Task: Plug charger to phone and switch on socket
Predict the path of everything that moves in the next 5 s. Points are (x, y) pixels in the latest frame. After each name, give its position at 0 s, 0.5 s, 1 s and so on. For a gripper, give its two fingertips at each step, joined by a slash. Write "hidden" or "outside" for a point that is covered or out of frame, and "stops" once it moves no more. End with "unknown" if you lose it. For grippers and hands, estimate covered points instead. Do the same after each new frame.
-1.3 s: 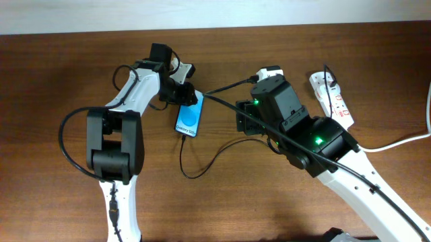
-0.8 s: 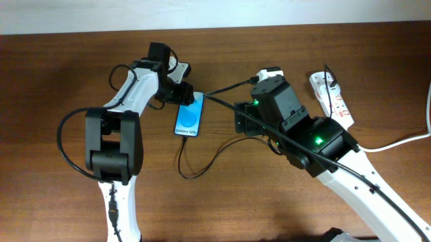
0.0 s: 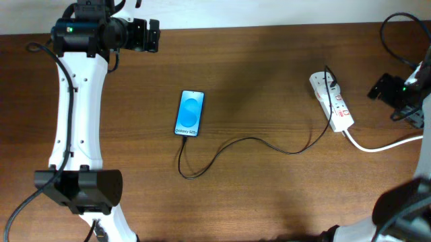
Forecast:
white power strip: (331, 101) (331, 101) (331, 101) (331, 101) (331, 101) (331, 101) (331, 101) (331, 101) (324, 102) (316, 104) (311, 105)
robot's right gripper: (372, 96)/(403, 116) (345, 93)/(372, 107) (344, 95)/(372, 107) (341, 99)/(369, 110) (339, 96)/(366, 106) (337, 99)/(364, 110) (339, 95)/(367, 107) (338, 96)/(365, 109) (335, 96)/(362, 108) (315, 98)/(342, 108) (316, 99)/(343, 109)

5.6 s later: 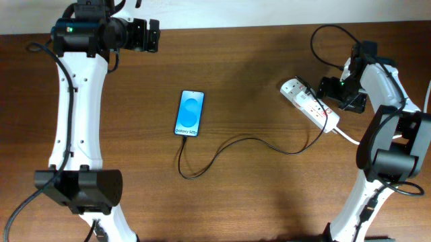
robot's right gripper: (317, 98)/(345, 108) (318, 99)/(345, 109) (315, 97)/(341, 107) (315, 98)/(341, 108) (312, 105)/(338, 115) (360, 79)/(392, 91) (376, 48)/(425, 59) (405, 145)/outside (342, 112)/(389, 111) (306, 145)/(341, 144) (305, 146)/(340, 144)

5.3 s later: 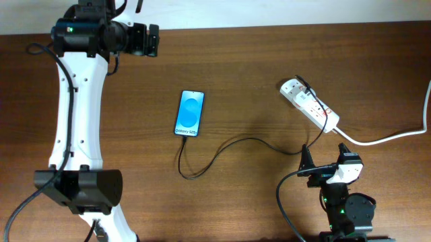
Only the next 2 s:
robot's left gripper: (121, 36)/(157, 41) (102, 61)/(143, 67) (113, 142)/(151, 145) (114, 151)/(151, 154) (114, 151)/(151, 154)

